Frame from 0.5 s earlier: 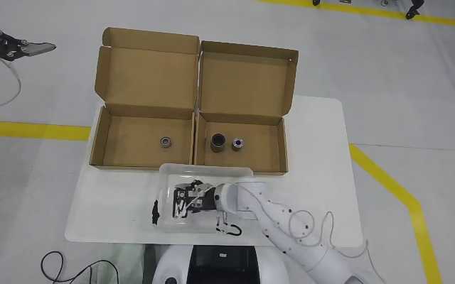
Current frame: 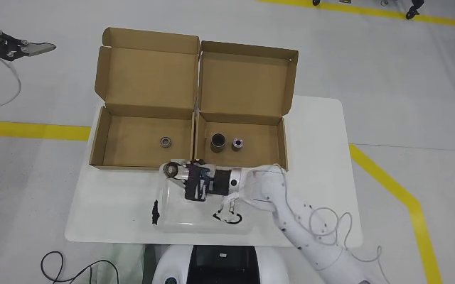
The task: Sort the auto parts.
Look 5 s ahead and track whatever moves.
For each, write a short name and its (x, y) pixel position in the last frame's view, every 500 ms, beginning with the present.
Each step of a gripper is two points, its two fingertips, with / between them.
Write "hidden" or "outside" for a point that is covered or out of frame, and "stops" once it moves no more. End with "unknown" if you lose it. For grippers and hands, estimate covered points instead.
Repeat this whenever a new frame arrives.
tapered metal roller bearing: (171, 170) (156, 138) (141, 106) (130, 82) (134, 93) hidden hidden hidden hidden hidden hidden
robot's right gripper: (168, 178)/(170, 169) (168, 142)/(171, 131) (141, 113)/(144, 98) (127, 99)/(131, 82) (132, 108)/(135, 92) (146, 120)/(148, 108) (154, 129)/(156, 121) (158, 134)/(161, 128) (165, 140)/(168, 134) (165, 142)/(170, 131) (158, 135)/(164, 122)

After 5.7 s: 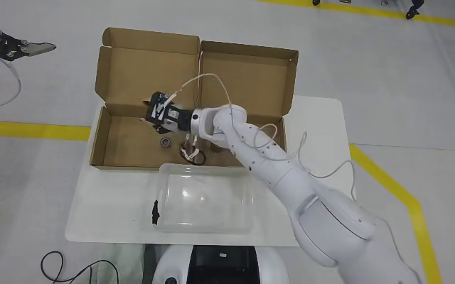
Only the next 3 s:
robot's right gripper: (140, 122)/(146, 106) (157, 134)/(165, 110) (194, 156)/(219, 113) (223, 161)/(255, 124) (262, 170)/(308, 143) (286, 183)/(338, 166) (295, 185)/(350, 172)

